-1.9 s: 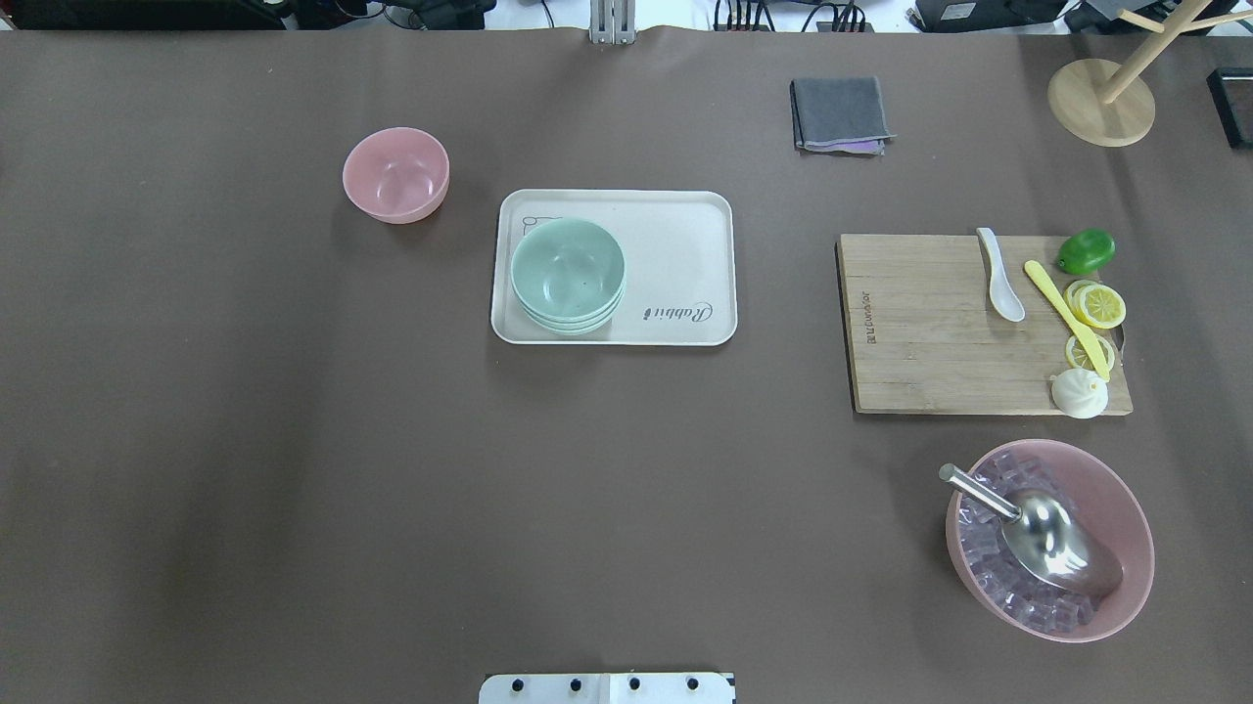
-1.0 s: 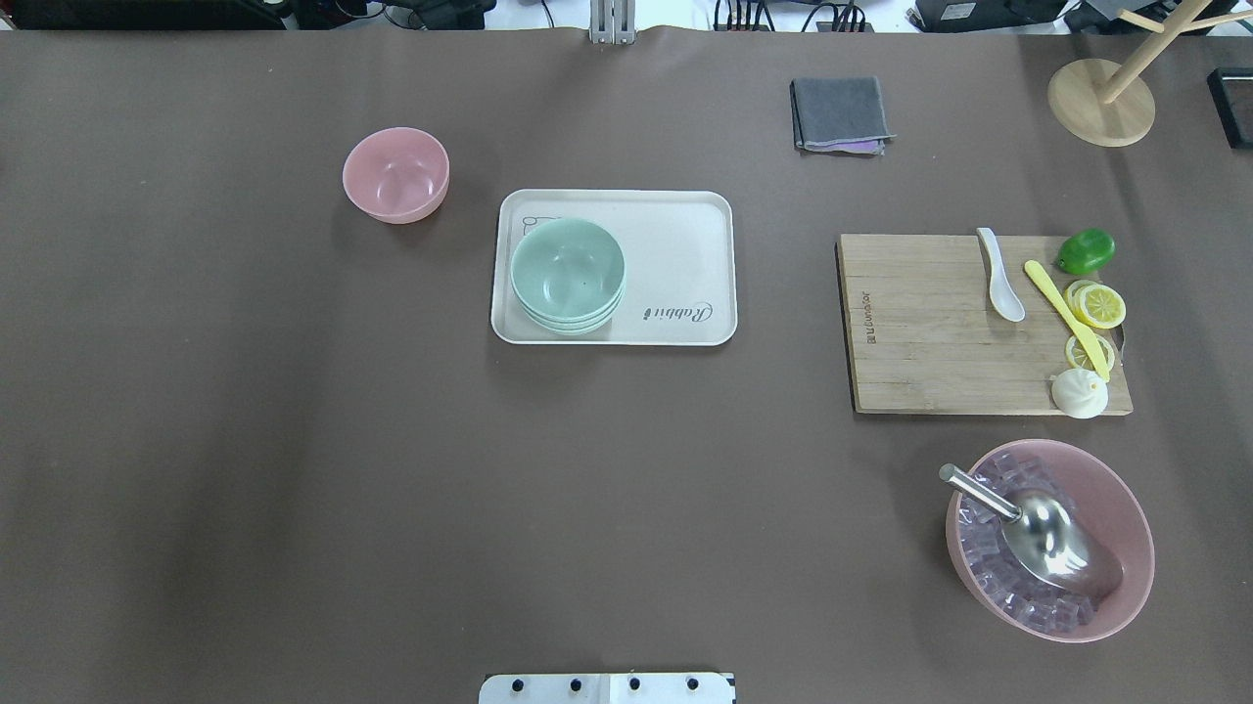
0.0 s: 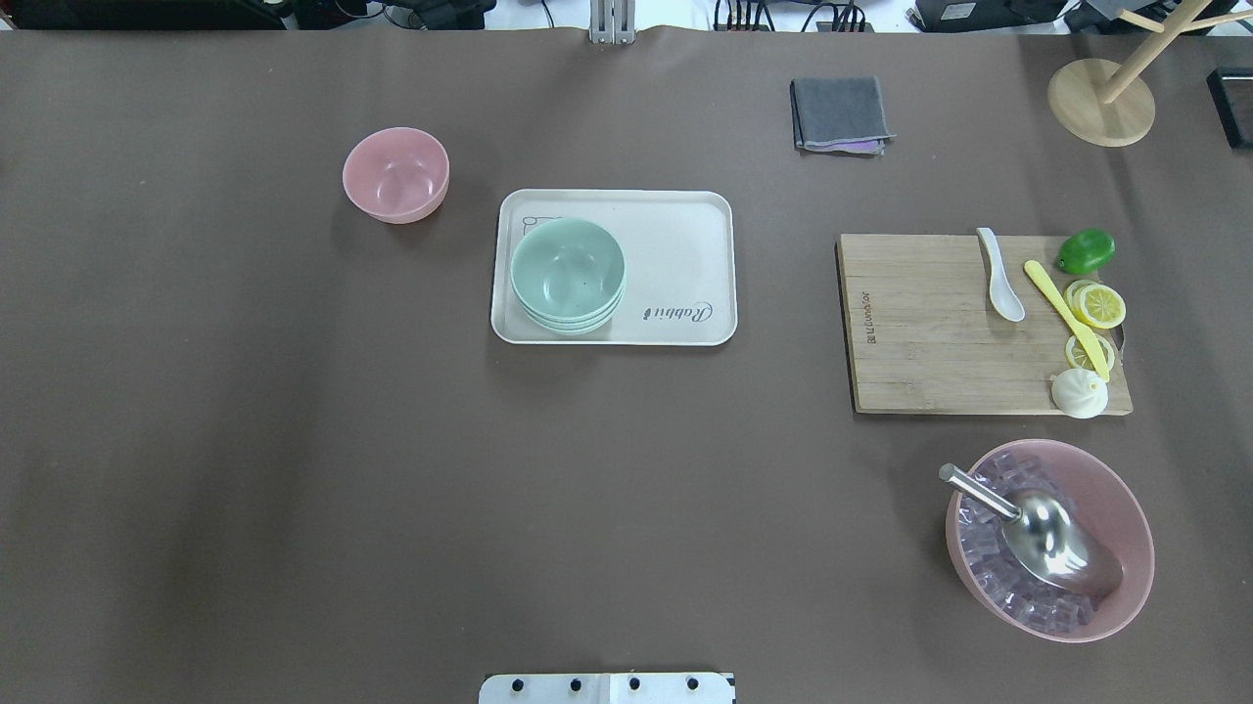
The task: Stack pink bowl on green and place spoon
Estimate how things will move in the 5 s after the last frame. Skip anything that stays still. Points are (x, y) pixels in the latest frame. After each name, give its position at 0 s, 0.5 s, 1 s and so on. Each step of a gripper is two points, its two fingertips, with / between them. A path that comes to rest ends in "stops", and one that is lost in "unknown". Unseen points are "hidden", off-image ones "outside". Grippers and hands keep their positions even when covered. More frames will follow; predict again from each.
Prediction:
robot's left gripper: outside outside outside outside outside outside outside outside outside outside (58, 152)/(131, 161)

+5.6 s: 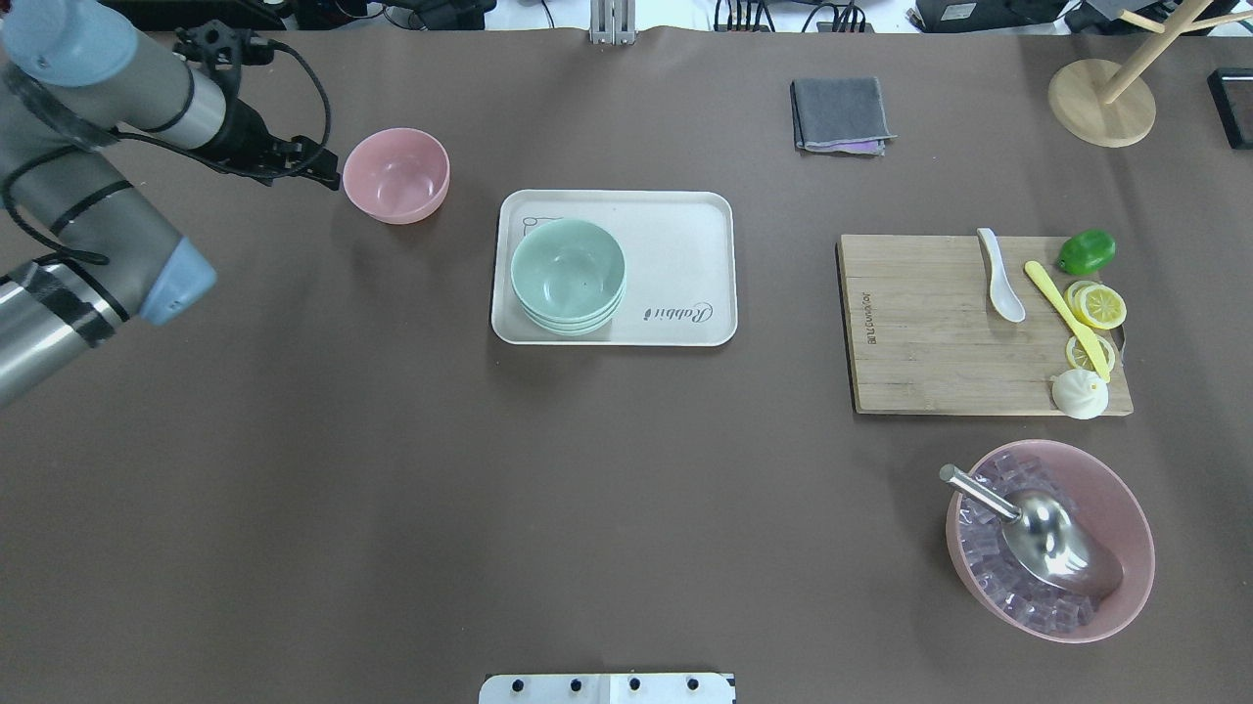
small pink bowl: (395, 174) (395, 174) (395, 174) (396, 175) (392, 170) (371, 121) (368, 87) (377, 75) stops
robot's left gripper: (268, 178)/(330, 183) (322, 192)/(374, 191) (329, 190)/(374, 186) (339, 189)/(364, 186) (347, 182)/(349, 182) (312, 124)/(315, 123) (317, 101)/(320, 100) (327, 92)/(329, 91) stops
robot's right gripper: outside outside outside (1229, 235)/outside (1122, 216)/(1198, 230) (1018, 214)/(1095, 228) (982, 238)/(1052, 245) (970, 262)/(1033, 266) (969, 268)/(1018, 271) (968, 272)/(1012, 274) (978, 273)/(998, 274)

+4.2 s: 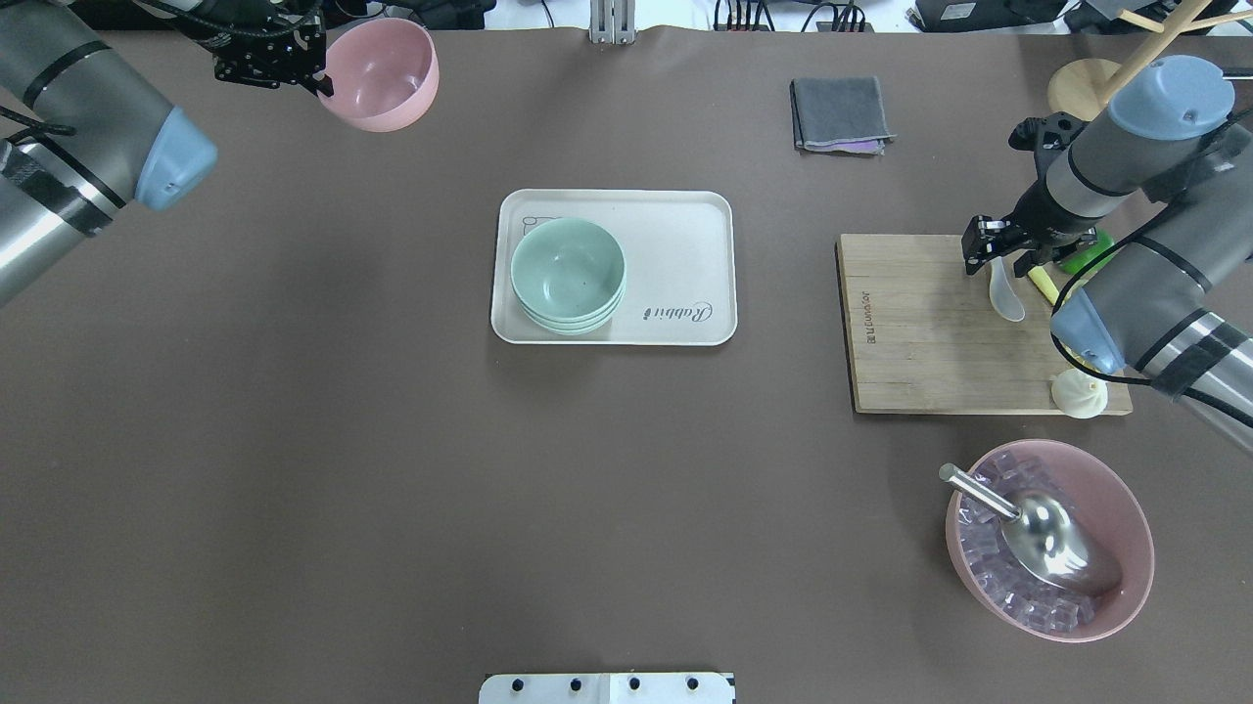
small pink bowl: (378, 74) (377, 72) (376, 70) (392, 77) (472, 132) (543, 201) (558, 233) (570, 260) stops
white ceramic spoon: (1000, 280) (995, 266) (990, 252) (977, 233) (941, 204) (918, 188) (911, 182) (905, 178) (903, 179) (874, 182) (773, 193)
robot's left gripper: (325, 92)/(328, 91) (325, 93)/(327, 92) (324, 91)/(326, 90) (330, 89)/(333, 87) (428, 158)/(430, 157) (499, 237)/(502, 236) (515, 266)/(518, 265) (517, 275)/(519, 274) (514, 275)/(520, 273) (482, 263)/(534, 244) (423, 200)/(488, 169)
robot's right gripper: (969, 271)/(1014, 273) (974, 273)/(1002, 275) (978, 262)/(991, 263) (961, 221)/(974, 223) (925, 188)/(939, 190) (902, 168)/(916, 171) (896, 161)/(910, 164) (891, 157)/(905, 161) (891, 157)/(904, 161) (882, 161)/(896, 165) (825, 160)/(839, 165)

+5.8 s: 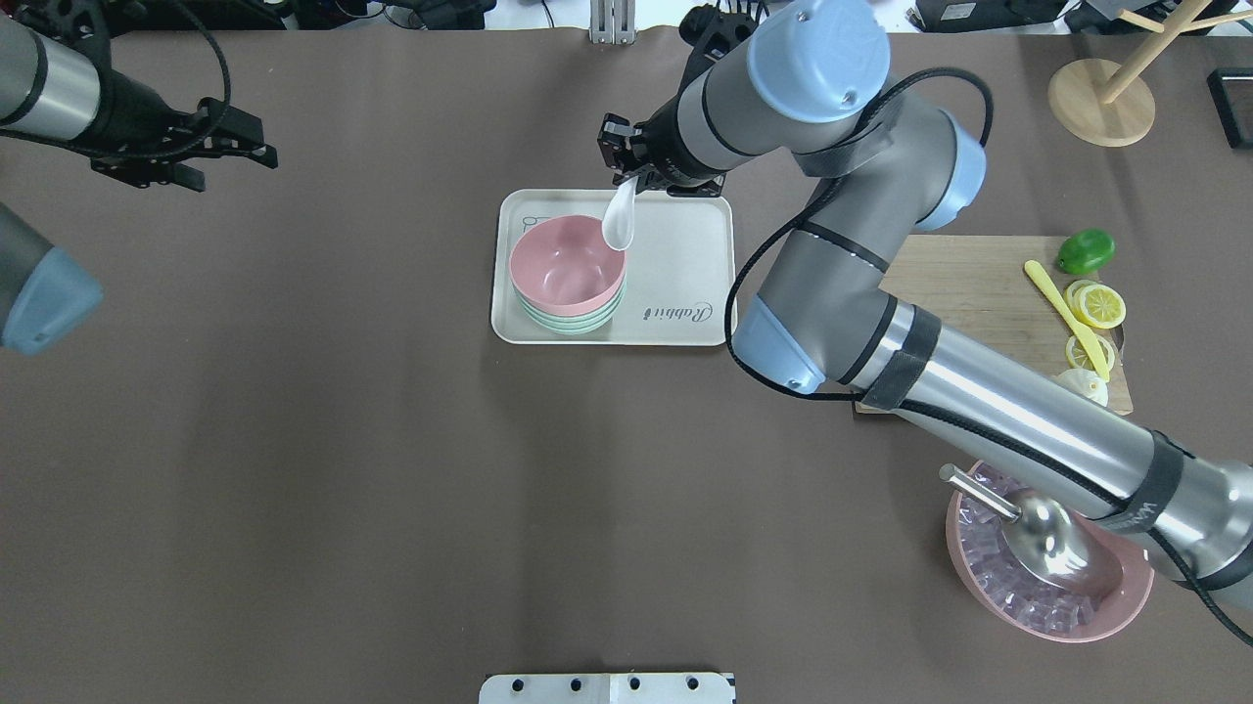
white ceramic spoon: (621, 209) (570, 228) (564, 244) stops
robot's left gripper: (202, 181)/(269, 161) (118, 185)/(188, 172) (113, 186)/(184, 173) (46, 181)/(120, 171) outside outside outside outside outside outside outside
robot's right gripper: (623, 181)/(637, 187) (571, 197)/(586, 205) (553, 182)/(613, 209) (748, 133)/(823, 153) (1039, 158)/(1122, 145) outside outside outside outside stops

